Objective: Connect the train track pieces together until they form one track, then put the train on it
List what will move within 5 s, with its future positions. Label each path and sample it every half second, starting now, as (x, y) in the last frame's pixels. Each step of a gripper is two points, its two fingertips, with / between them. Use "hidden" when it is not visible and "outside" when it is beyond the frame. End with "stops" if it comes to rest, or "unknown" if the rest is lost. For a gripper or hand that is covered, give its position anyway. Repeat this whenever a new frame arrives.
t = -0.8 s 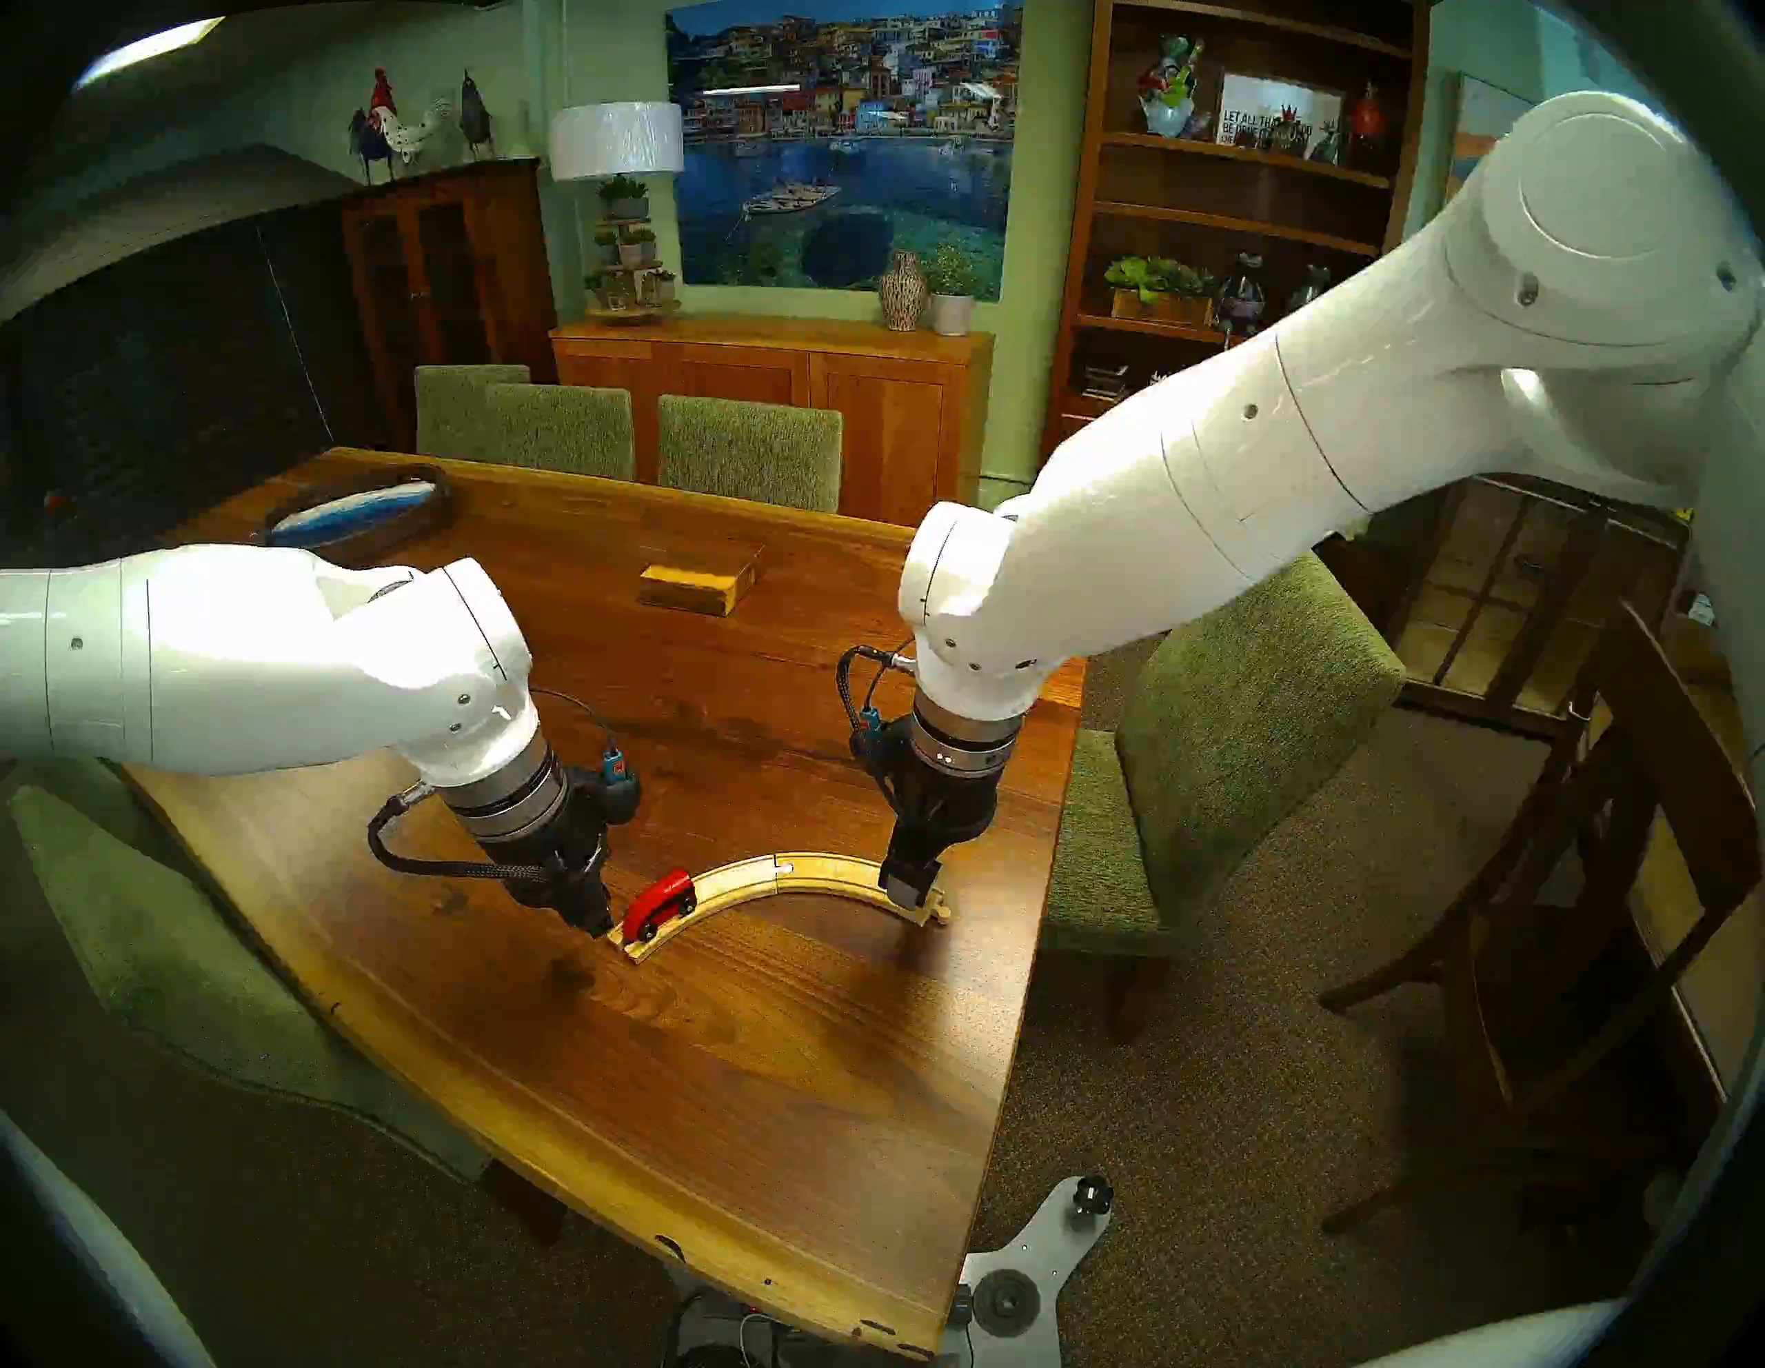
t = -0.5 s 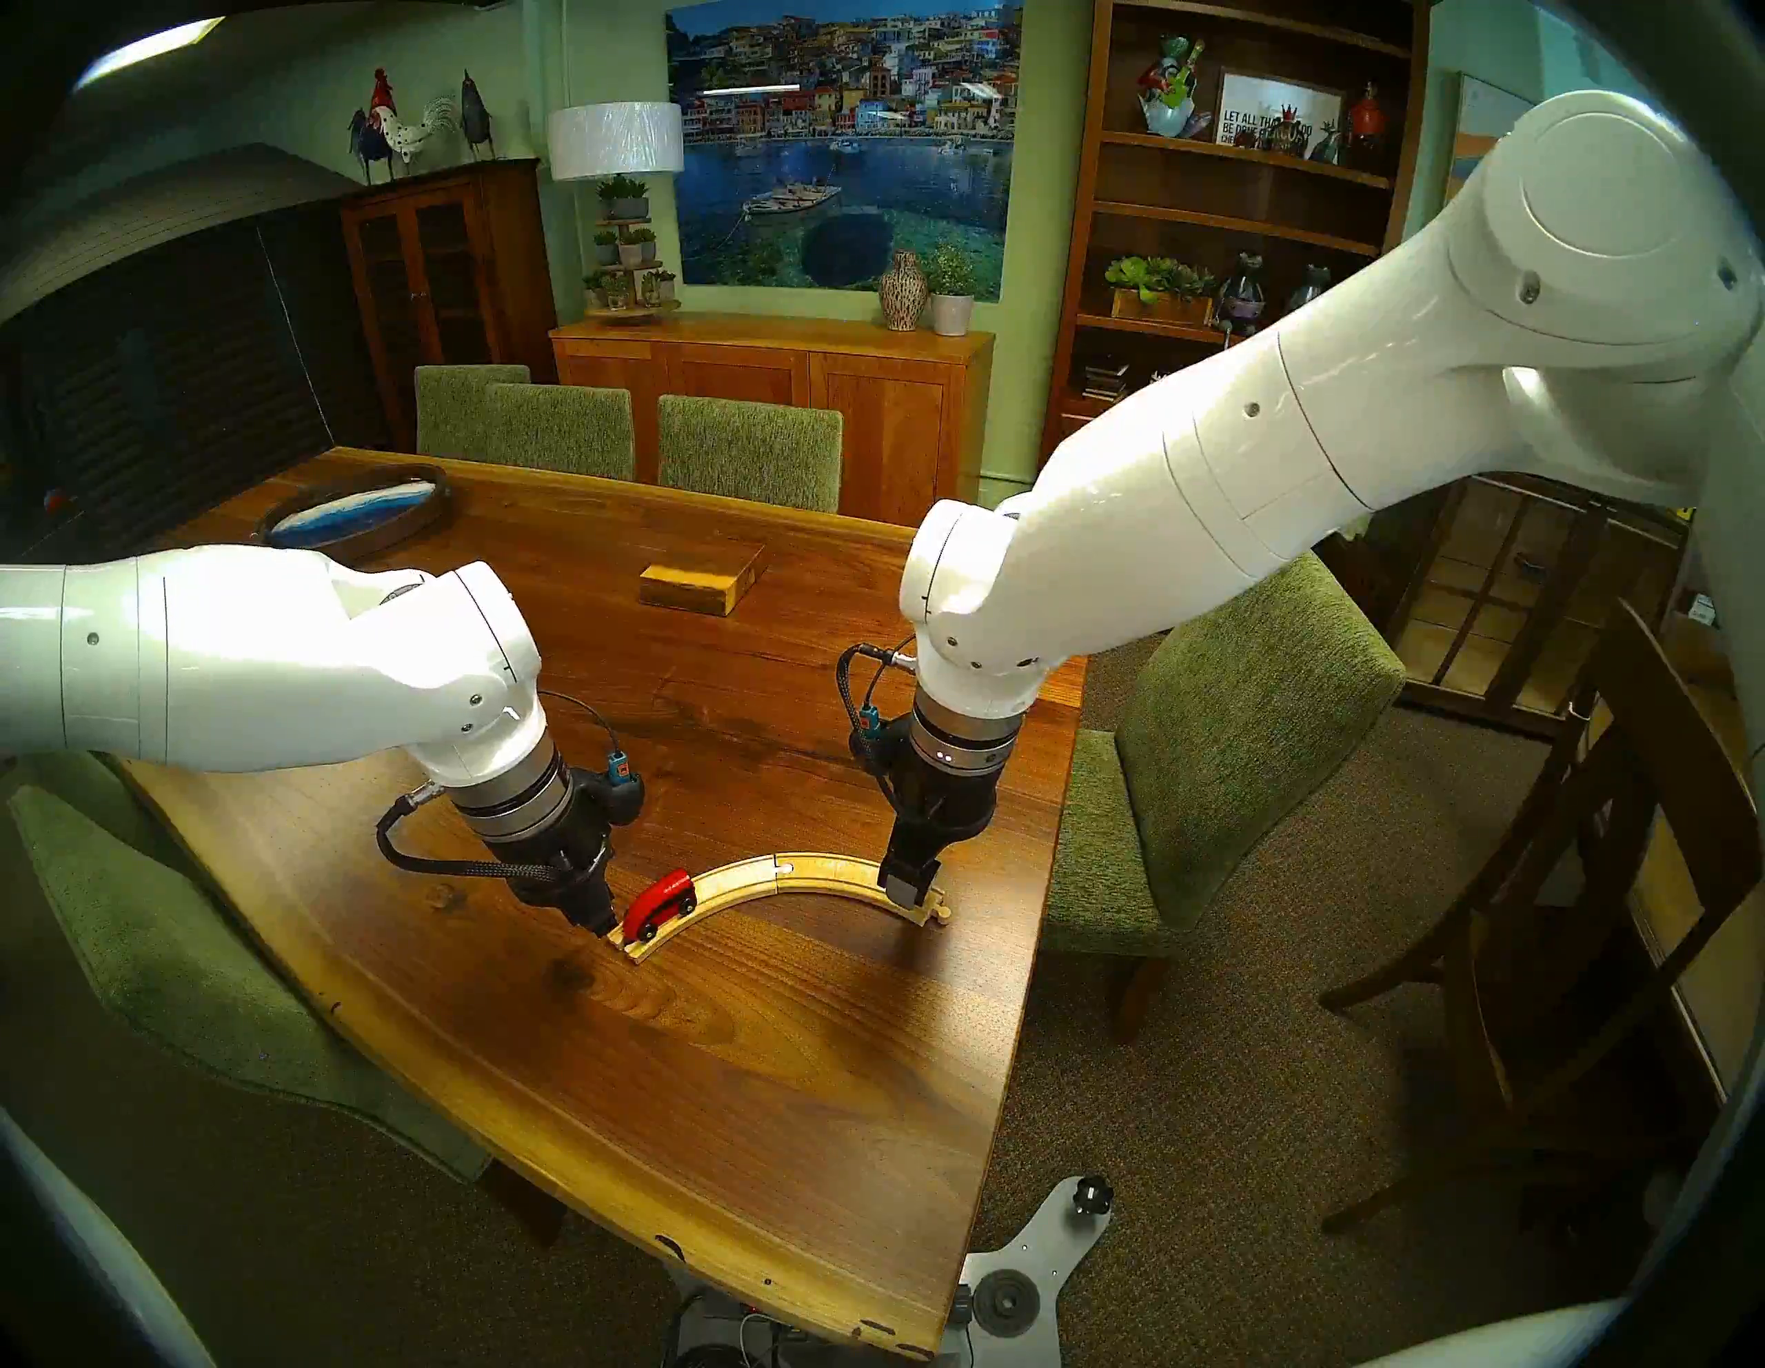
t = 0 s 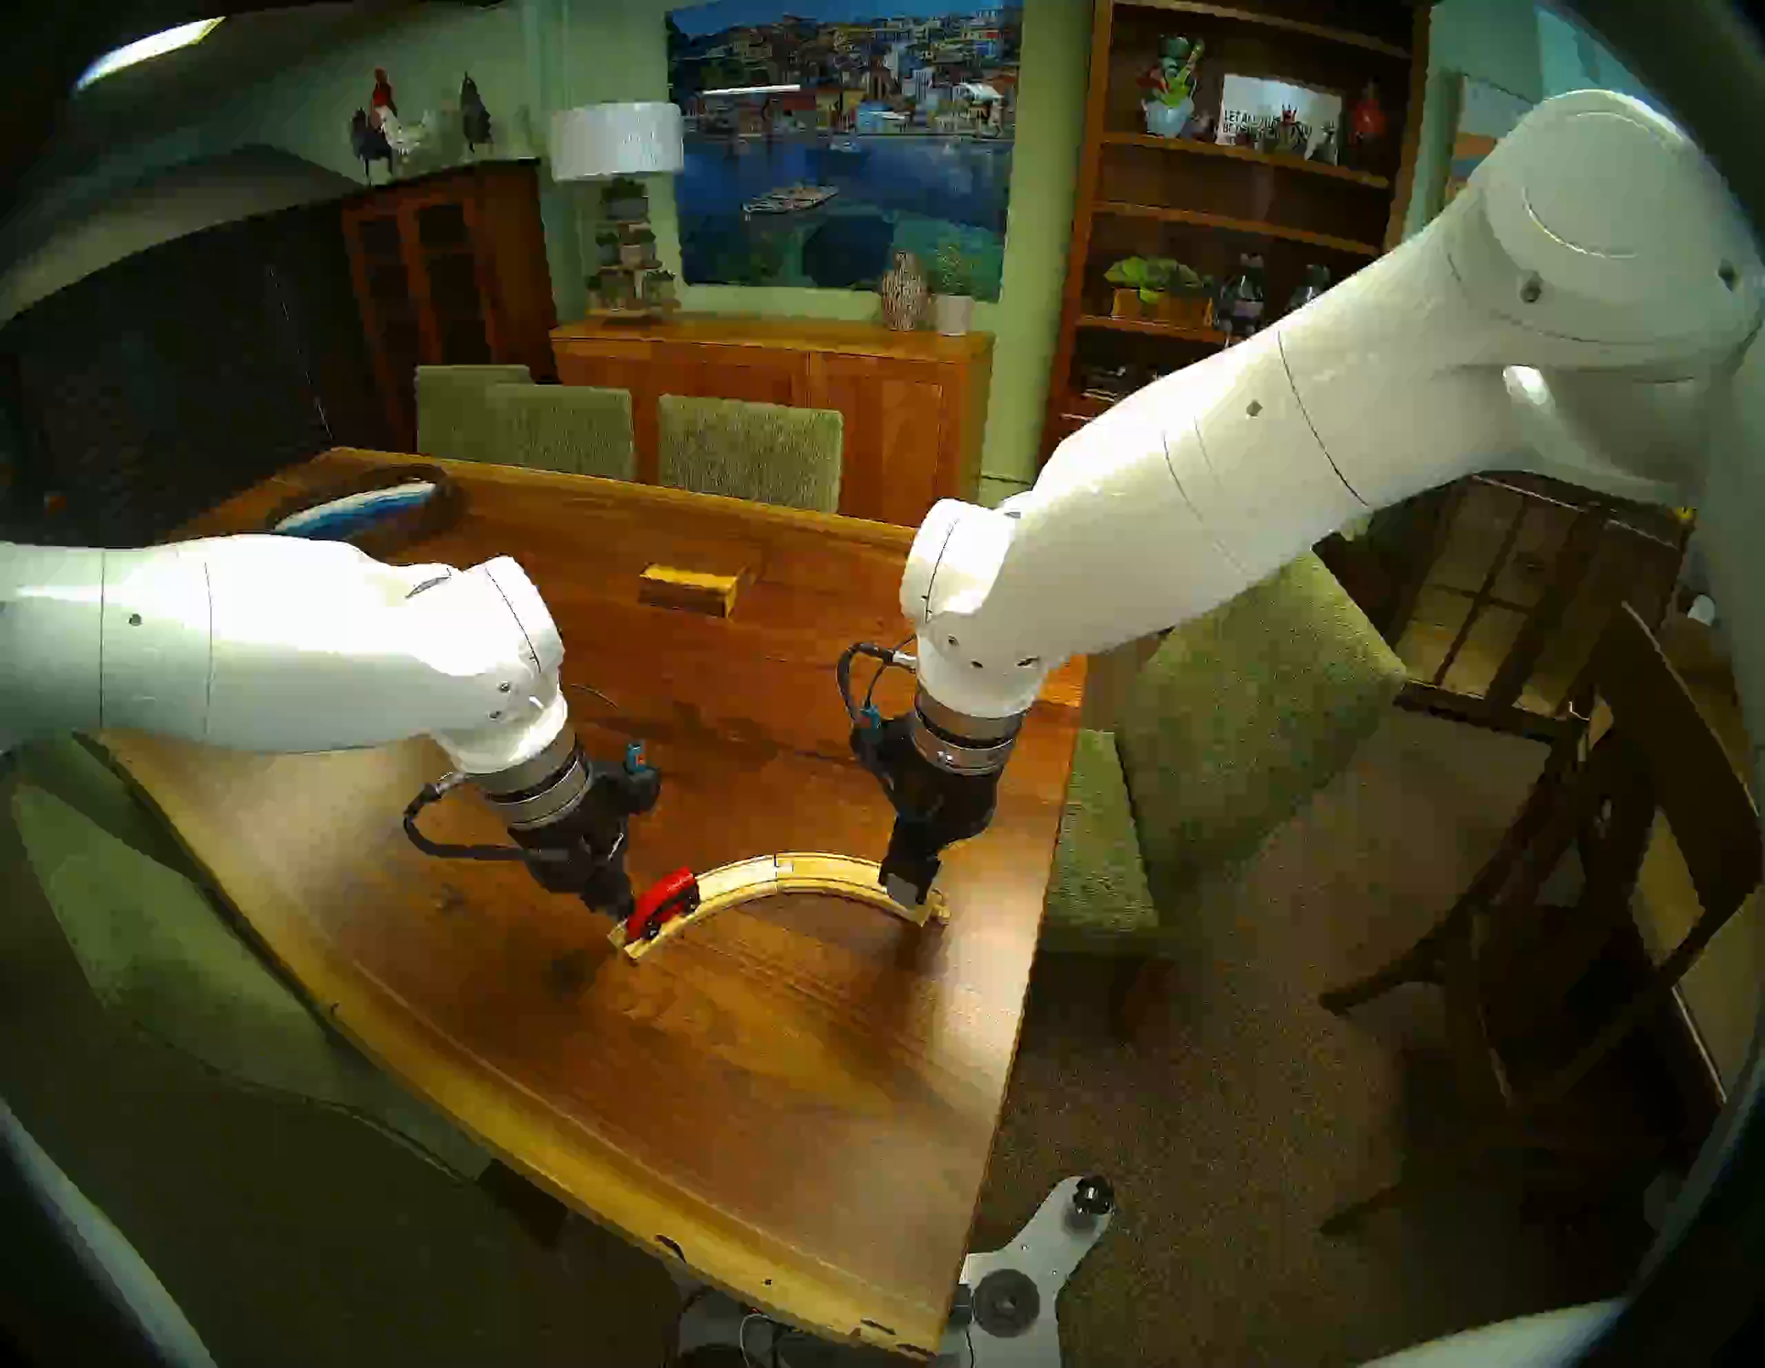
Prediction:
red toy train: (662, 905) (678, 894) (696, 886) (703, 888) (706, 888) (706, 888) (706, 888) (706, 888) (716, 884) (729, 879) (744, 873)
robot's left gripper: (609, 891)/(611, 893) (629, 880)/(630, 882) (648, 862)/(649, 864) (668, 859)/(669, 861) (668, 850)/(669, 852) (657, 867)/(658, 869) (636, 876)/(637, 878) (640, 873)/(641, 875) (653, 873)/(655, 876) (671, 866)/(672, 868) (697, 856)/(699, 858)

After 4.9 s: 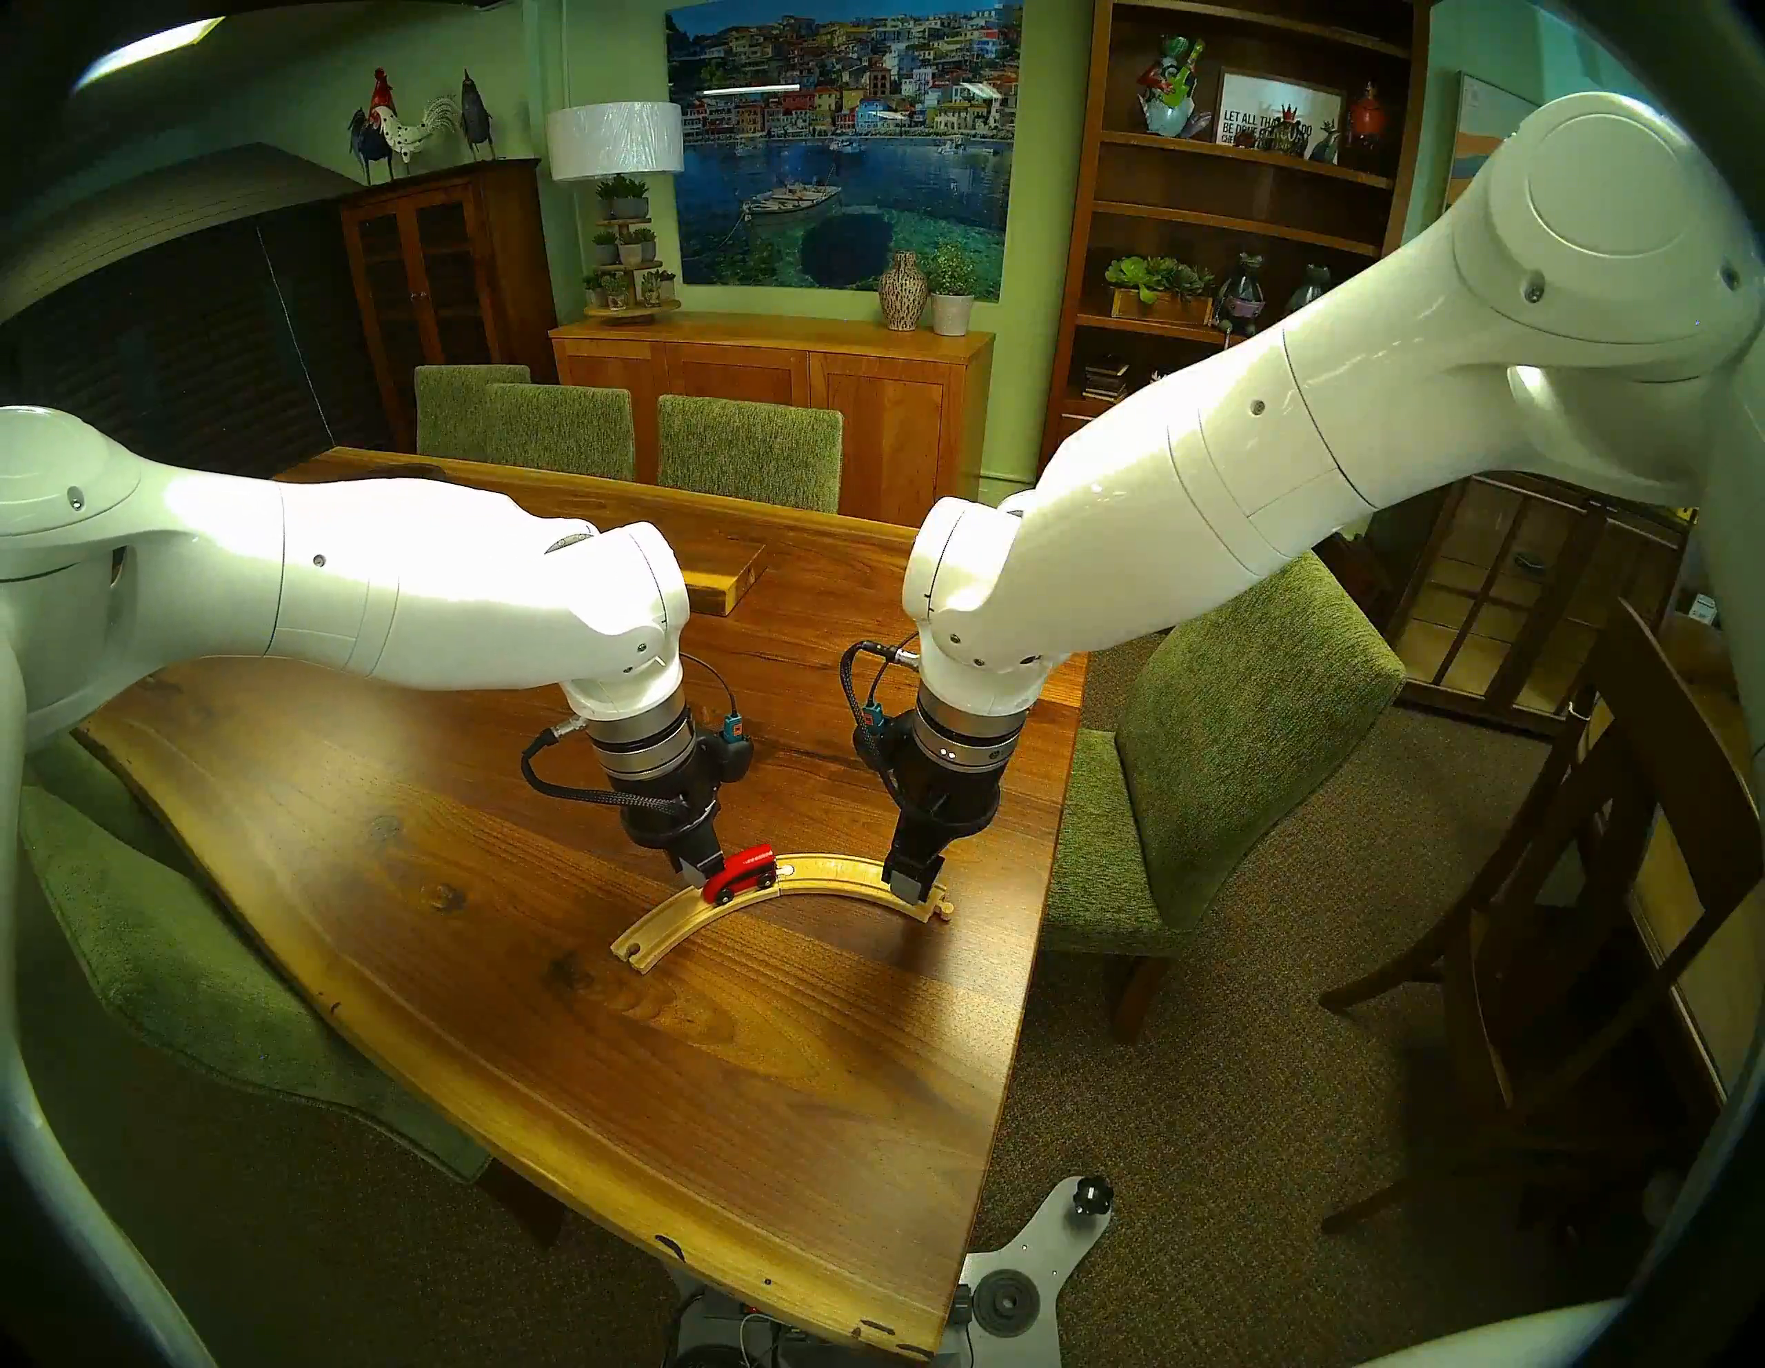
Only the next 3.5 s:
red toy train: (739, 874) (761, 870) (783, 865) stops
robot's left gripper: (692, 858)/(693, 860) (715, 850)/(717, 852) (743, 853)/(745, 855) (740, 866)/(742, 868) (654, 875)/(655, 877) (611, 875)/(611, 877) (587, 873)/(588, 880) (566, 850)/(576, 915)

